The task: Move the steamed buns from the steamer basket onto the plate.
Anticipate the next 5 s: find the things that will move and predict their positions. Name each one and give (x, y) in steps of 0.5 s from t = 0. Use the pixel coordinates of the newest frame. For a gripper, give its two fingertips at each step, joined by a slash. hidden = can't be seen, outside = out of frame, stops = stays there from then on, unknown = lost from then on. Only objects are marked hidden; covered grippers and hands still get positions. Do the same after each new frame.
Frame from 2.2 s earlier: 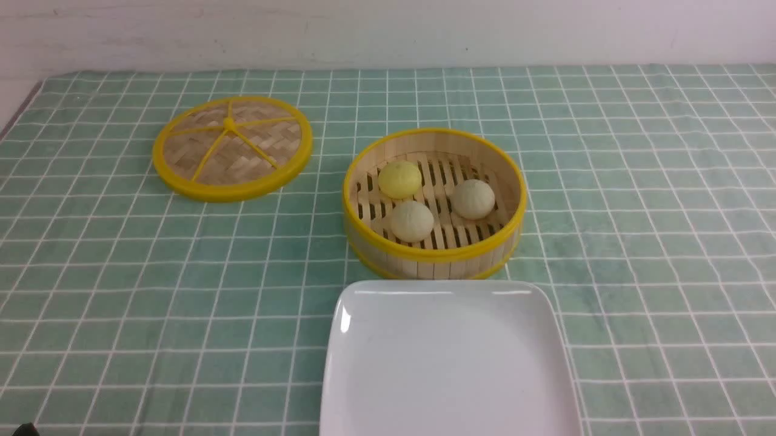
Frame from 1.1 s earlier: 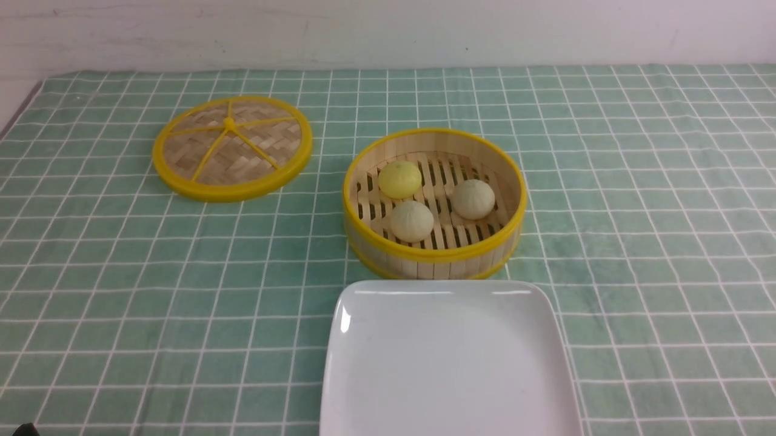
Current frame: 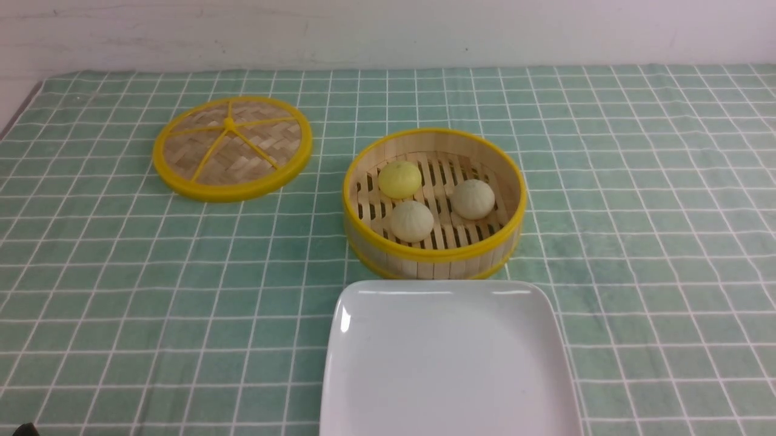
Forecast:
robot's left gripper: outside outside outside outside/(24, 397) outside outside/(19, 340) outside/(46, 260) (81, 199)/(135, 189) (95, 172)/(150, 173) (102, 178)/(156, 180) (112, 188)/(165, 192)
robot's right gripper: outside outside outside outside outside outside outside outside (528, 88)/(545, 81) (490, 182)/(504, 168) (474, 190)/(489, 177)

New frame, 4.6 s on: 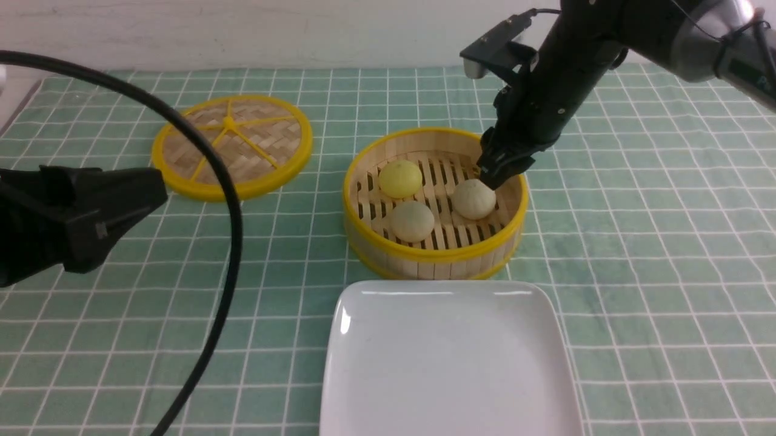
beige bun: (473, 199) (472, 190) (471, 180) hidden (576, 226) (565, 249) (547, 288) (529, 326) (523, 340) (526, 338) (529, 337)
robot's left gripper: (105, 181)/(158, 184) (112, 189)/(165, 193) (113, 190)/(166, 194) (115, 191)/(164, 195) (115, 191)/(164, 195) (115, 191)/(164, 195) (115, 191)/(164, 195) (120, 197)/(169, 201) (145, 201)/(189, 203) (272, 177)/(307, 182) (348, 179)/(379, 194)
robot's right gripper: (486, 183)/(501, 169) (472, 199)/(486, 186) (470, 193)/(471, 192) (492, 25)/(493, 25) (565, 73)/(567, 72) (541, 337)/(542, 336) (516, 310)/(517, 308) (517, 307)/(527, 296) (515, 295)/(528, 281) (571, 179)/(588, 158) (653, 229)/(672, 206)

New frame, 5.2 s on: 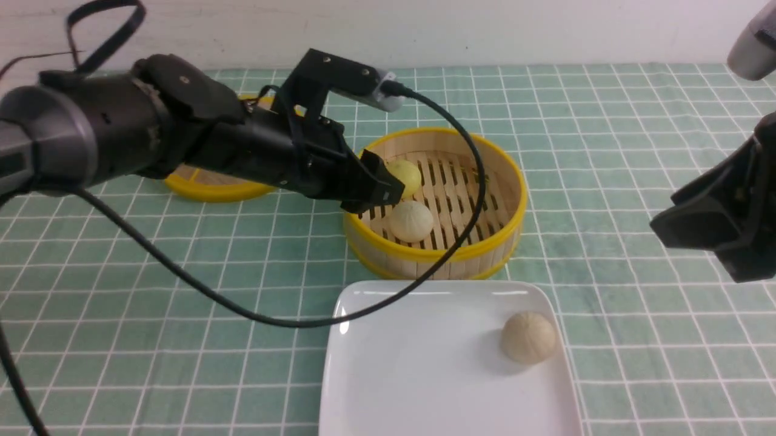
white bun: (412, 220) (413, 222) (415, 223) (416, 224) (384, 215) (353, 206) (416, 318) (445, 321) (451, 329) (443, 339) (444, 343)
robot's left gripper: (370, 177)/(401, 193) (391, 201)/(420, 214) (390, 204)/(417, 216) (432, 216)/(436, 219) (431, 92)/(434, 94) (352, 189)/(354, 191) (416, 308)/(418, 309) (460, 323)/(462, 324) (451, 307)/(457, 312) (445, 314)/(468, 338) (413, 150)/(446, 179)
robot's right gripper: (656, 233)/(675, 211) (665, 256)/(682, 232) (665, 256)/(682, 233) (664, 267)/(681, 245) (668, 271)/(685, 248) (669, 271)/(686, 248) (666, 273)/(682, 250) (659, 274)/(675, 252) (662, 285)/(678, 262) (660, 284)/(675, 261) (663, 290)/(678, 267)

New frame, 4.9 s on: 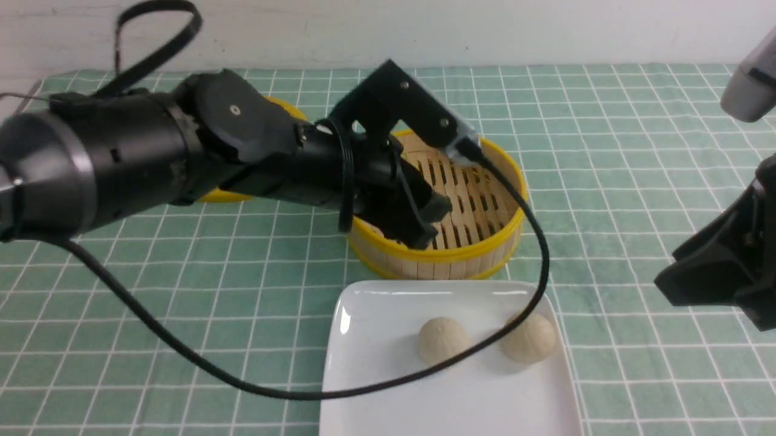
yellow bun: hidden (399, 179) (399, 179) (399, 179) (400, 174) (390, 165) (356, 91) (344, 298) (365, 332) (372, 337) (369, 345)
robot's left gripper: (419, 180)/(447, 211) (389, 89)/(430, 101) (355, 131)/(387, 136) (381, 169)/(410, 180) (382, 161)/(408, 171) (395, 172)/(396, 173) (348, 75)/(350, 75) (338, 281)/(340, 282) (362, 323)/(363, 324) (367, 330)/(369, 331) (371, 321)/(397, 332)
robot's right gripper: (662, 290)/(678, 267) (653, 292)/(669, 269) (659, 308)/(673, 286) (659, 309)/(673, 286) (659, 310)/(673, 287) (656, 311)/(670, 288) (654, 309)/(668, 287) (650, 302)/(664, 279) (647, 296)/(662, 274) stops

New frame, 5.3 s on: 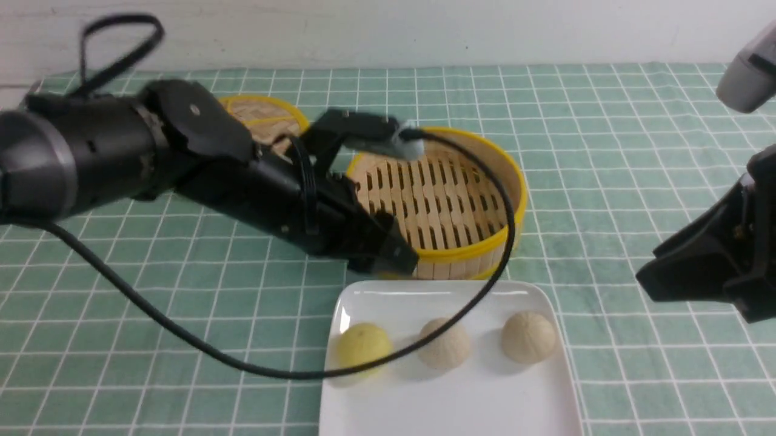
robot's left gripper: (378, 252)/(413, 268) outside outside outside outside outside outside outside outside outside/(26, 137) outside
robot's right gripper: (644, 288)/(659, 267) (695, 21)/outside outside outside outside outside outside outside stops

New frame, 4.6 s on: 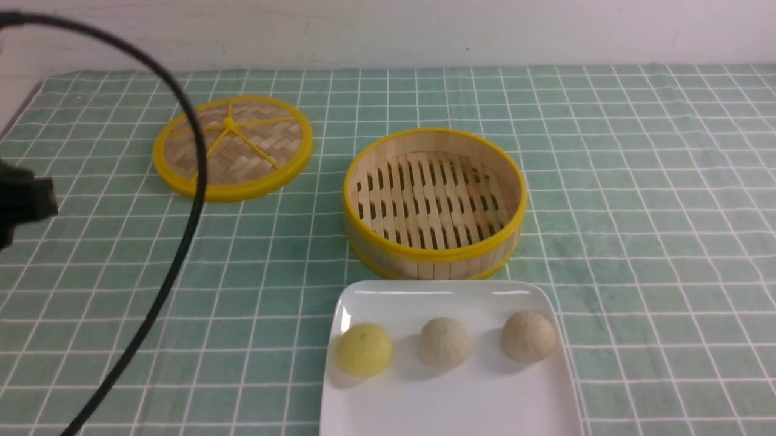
robot's left gripper: outside/(22, 178) outside outside outside outside outside outside stops

